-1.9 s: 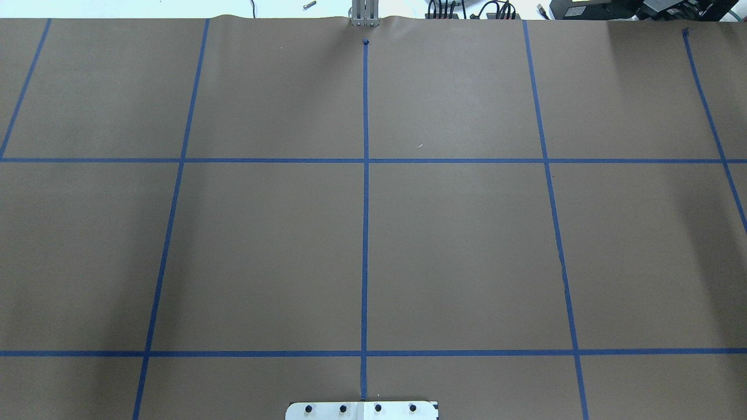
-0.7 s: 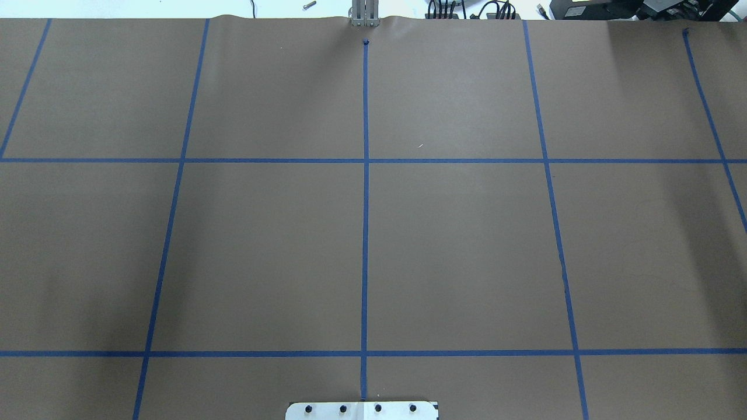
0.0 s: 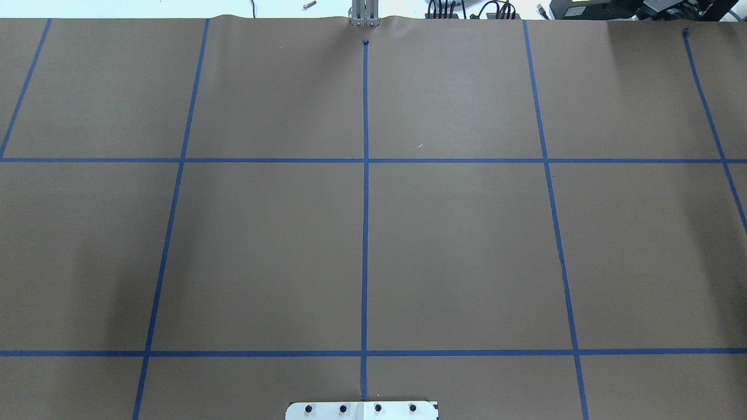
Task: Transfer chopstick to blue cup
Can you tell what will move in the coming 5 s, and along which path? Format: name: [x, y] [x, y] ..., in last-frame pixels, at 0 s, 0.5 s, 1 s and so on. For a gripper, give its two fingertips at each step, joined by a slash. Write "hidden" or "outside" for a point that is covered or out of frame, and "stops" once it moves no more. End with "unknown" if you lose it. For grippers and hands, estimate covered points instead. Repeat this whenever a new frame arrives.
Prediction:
blue cup: hidden hidden hidden hidden hidden hidden hidden hidden hidden [173, 151] [281, 185]
robot's left gripper: outside outside outside outside outside outside outside outside [52, 127]/[54, 128] [195, 145]/[197, 145] [321, 179]/[324, 179]
robot's right gripper: outside outside [733, 146]/outside [734, 148]/outside [736, 150]/outside [737, 151]/outside stops

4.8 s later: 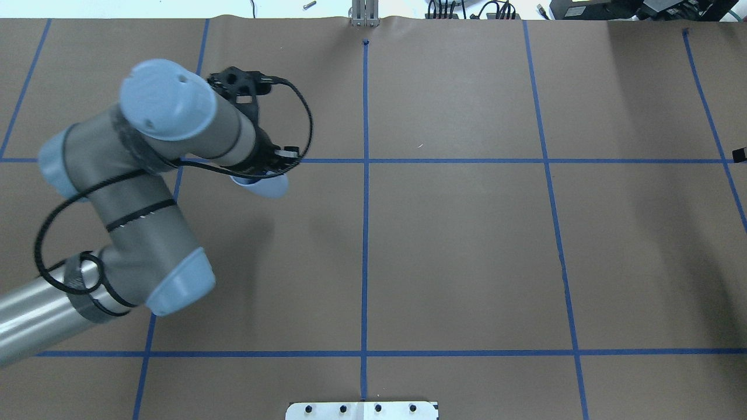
blue cup: [260, 176] [324, 205] [365, 224] hidden hidden [362, 229] stops
robot's left gripper: [285, 170]/[288, 170] [370, 199]/[373, 198] [381, 225]/[384, 225] [381, 228]/[383, 227] [378, 228]/[383, 228] [370, 217]/[404, 218] [313, 165]/[366, 174] [142, 75]/[192, 94] outside/[19, 84] outside outside
robot's right gripper: [739, 154]/outside [740, 156]/outside [740, 158]/outside [740, 157]/outside [739, 155]/outside [737, 153]/outside [739, 154]/outside [745, 155]/outside outside outside outside

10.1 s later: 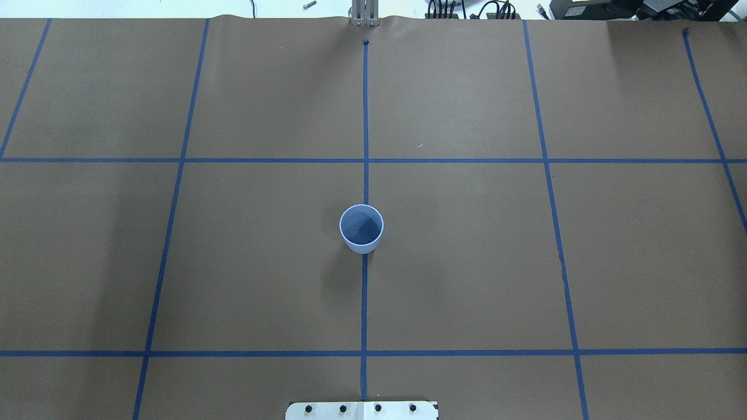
pink chopstick: hidden hidden hidden hidden [703, 86] [631, 105] [520, 146] [457, 187] [428, 209] [413, 216] [399, 220]
robot's right gripper: outside outside outside outside outside [694, 93]/[694, 89] [565, 147]/[566, 143] [500, 190]/[501, 185] [468, 216]/[469, 211] [447, 220]/[449, 215] [431, 221]/[433, 217]

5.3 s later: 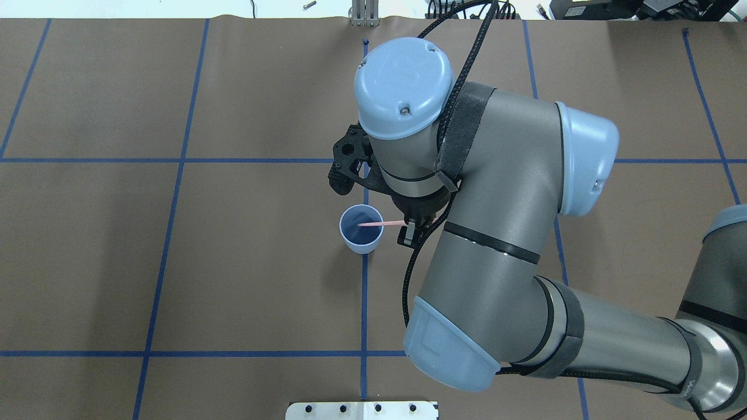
pink chopstick: [392, 223] [389, 224] [375, 218] [380, 227] [385, 224] stops
robot's right gripper: [428, 224]/[429, 220] [423, 226]/[425, 221] [406, 219]/[408, 214] [394, 235]/[403, 203] [387, 230]/[399, 185] [408, 166]/[431, 117] [511, 92]/[538, 51] [630, 78]/[659, 44] [746, 97]/outside outside outside

